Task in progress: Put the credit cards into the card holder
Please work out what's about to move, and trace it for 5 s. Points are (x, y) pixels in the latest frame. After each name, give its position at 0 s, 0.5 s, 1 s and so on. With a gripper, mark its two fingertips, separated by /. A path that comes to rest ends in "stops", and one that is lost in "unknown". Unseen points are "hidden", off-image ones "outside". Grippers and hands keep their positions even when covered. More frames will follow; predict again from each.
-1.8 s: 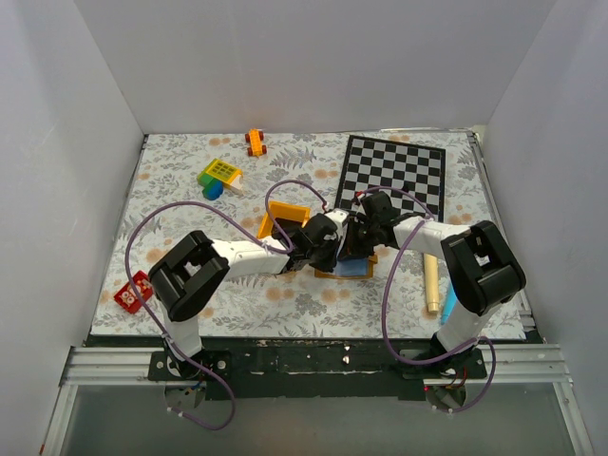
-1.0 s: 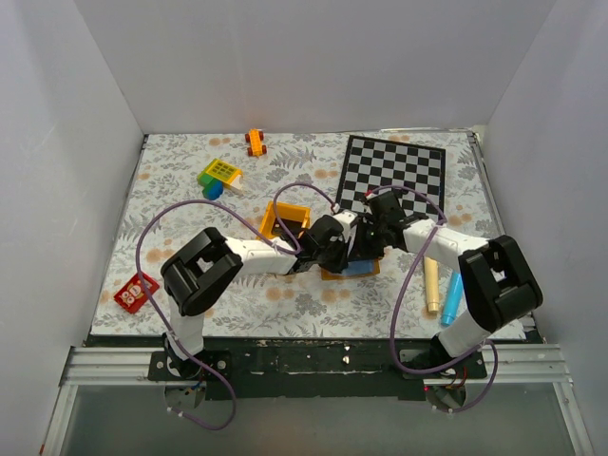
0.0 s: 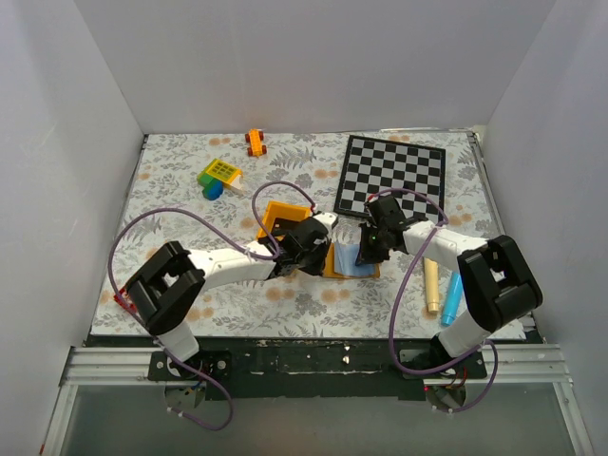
robot's left gripper: (323, 265)/(324, 266) (339, 228)/(341, 229) (344, 244)/(345, 245) (337, 261)/(338, 261) stops
robot's right gripper: (358, 262)/(358, 262) (355, 262)/(355, 262) (355, 262)/(355, 262) (355, 261)/(355, 261) (355, 261)/(355, 261) (362, 260)/(362, 260) (378, 265)/(378, 265) (359, 244)/(359, 244) (347, 256)/(347, 256) (357, 259)/(357, 259) (359, 260)/(359, 260)

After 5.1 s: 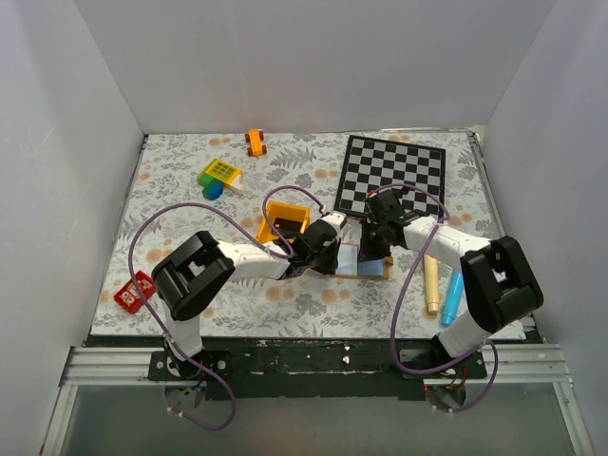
robot's left gripper: (335, 264)/(336, 264) (334, 264)/(335, 265) (336, 261)/(337, 261) (337, 260)/(338, 260) (336, 260)/(337, 260) (339, 243)/(340, 243) (301, 208)/(311, 210) (210, 195)/(234, 186) (175, 217)/(202, 198) stops
robot's right gripper: (359, 259)/(359, 259) (369, 261)/(369, 261) (375, 260)/(375, 260) (380, 262)/(380, 262) (379, 240)/(379, 240) (379, 231)/(379, 231) (360, 222)/(377, 222) (301, 209)/(326, 196) (281, 228)/(295, 206) (276, 245)/(282, 228) (280, 241)/(286, 224)

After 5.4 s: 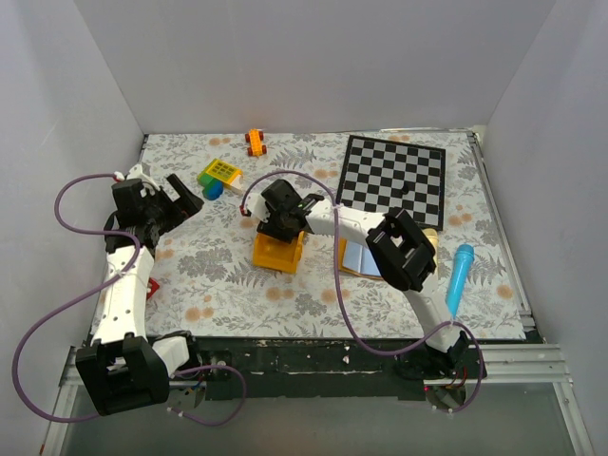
robot's right gripper: (282, 236)/(287, 219) (284, 231)/(285, 225) (284, 227)/(284, 227) (283, 225)/(283, 224) (286, 216)/(286, 216) (277, 227)/(286, 208) (279, 238)/(287, 220) (279, 236)/(286, 220) (282, 234)/(286, 225) (284, 229)/(285, 227) (286, 225)/(286, 225)

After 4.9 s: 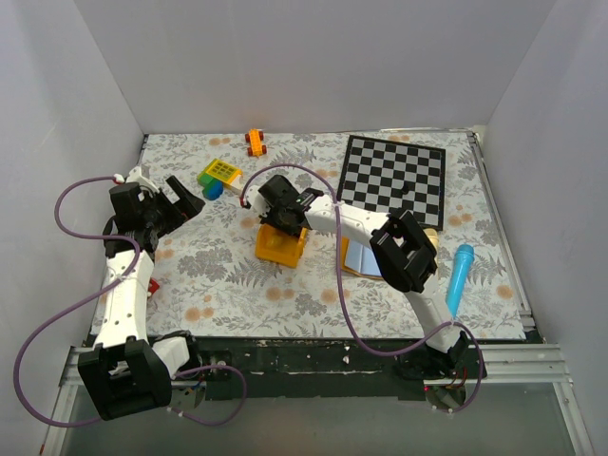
black credit card with chip: hidden hidden (294, 222) (299, 213) (305, 203) (303, 194) (300, 180) (298, 178) (298, 180) stops
plain black credit card: hidden hidden hidden hidden (306, 201) (303, 194) (300, 180) (298, 178) (298, 180) stops
robot's left gripper: (177, 218)/(202, 201) (177, 218)/(203, 201) (177, 218)/(203, 201) (178, 217)/(203, 201) (218, 198)/(242, 191) (260, 193)/(275, 193) (280, 190)/(288, 192) (289, 186)/(292, 187) (293, 185)/(295, 185) stops
robot's right gripper: (286, 226)/(286, 225) (291, 220)/(291, 220) (291, 211)/(291, 211) (292, 202)/(292, 202) (308, 190)/(308, 190) (315, 172)/(315, 172) (310, 169)/(310, 169) (309, 171)/(309, 171) stops

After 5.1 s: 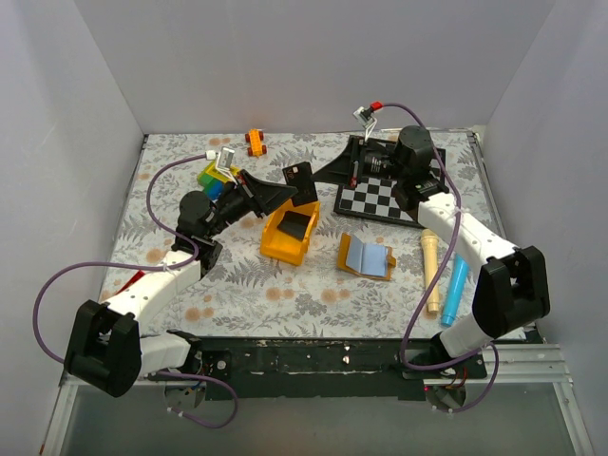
black credit card with chip: (300, 183) (302, 186) (304, 188) (306, 188) (309, 188) (313, 218) (319, 288) (317, 316) (315, 322) stops
plain black credit card: (300, 183) (302, 186) (304, 188) (306, 188) (309, 188) (310, 189) (311, 190) (312, 192) (309, 191) (292, 188) (251, 186)
robot's left gripper: (295, 186)/(296, 187) (297, 188)/(297, 189) (299, 190)/(299, 190) (305, 192)/(305, 192) (306, 191)/(306, 191) (306, 190)/(307, 191) (304, 186)/(304, 186) (303, 188)/(304, 188) (305, 189)/(305, 189) (280, 182)/(281, 182) (240, 183)/(241, 183)
robot's right gripper: (312, 175)/(312, 175) (315, 177)/(315, 177) (321, 169)/(322, 169) (321, 168)/(322, 167) (321, 167)/(321, 167) (321, 168)/(321, 168) (323, 170)/(323, 170) (322, 173)/(322, 173) (322, 174)/(322, 174) (330, 189)/(340, 187) (335, 272)/(357, 272)

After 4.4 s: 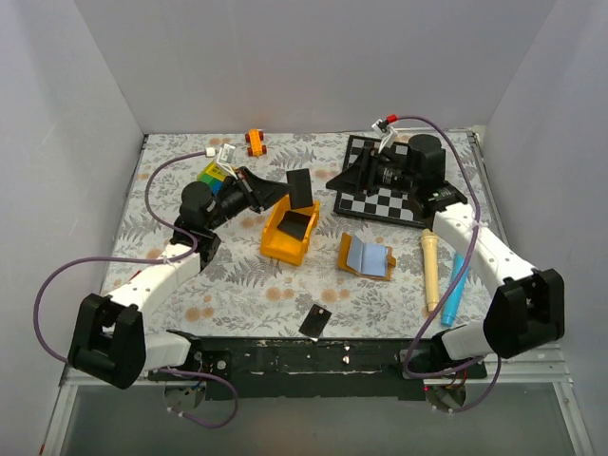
plain black credit card: (299, 188) (252, 184) (246, 199) (257, 206) (295, 219) (304, 222) (306, 223) (316, 218) (341, 228) (381, 241) (392, 249)
robot's left gripper: (290, 185)/(291, 185) (243, 182)/(244, 182) (238, 196)/(239, 196) (251, 202)/(252, 202) (288, 214)/(288, 214) (298, 218)/(298, 218) (300, 216)/(300, 218) (253, 201)/(260, 201) (244, 209)/(263, 208) (308, 215)/(326, 221) (354, 242)/(359, 245)
robot's right gripper: (327, 183)/(335, 182) (331, 260)/(351, 259) (318, 303)/(342, 308) (329, 279)/(351, 287) (324, 237)/(345, 235) (305, 228)/(318, 223) (309, 223)/(309, 223) (317, 215)/(317, 215) (344, 228)/(344, 228) (390, 244)/(390, 244) (394, 249)/(394, 249)

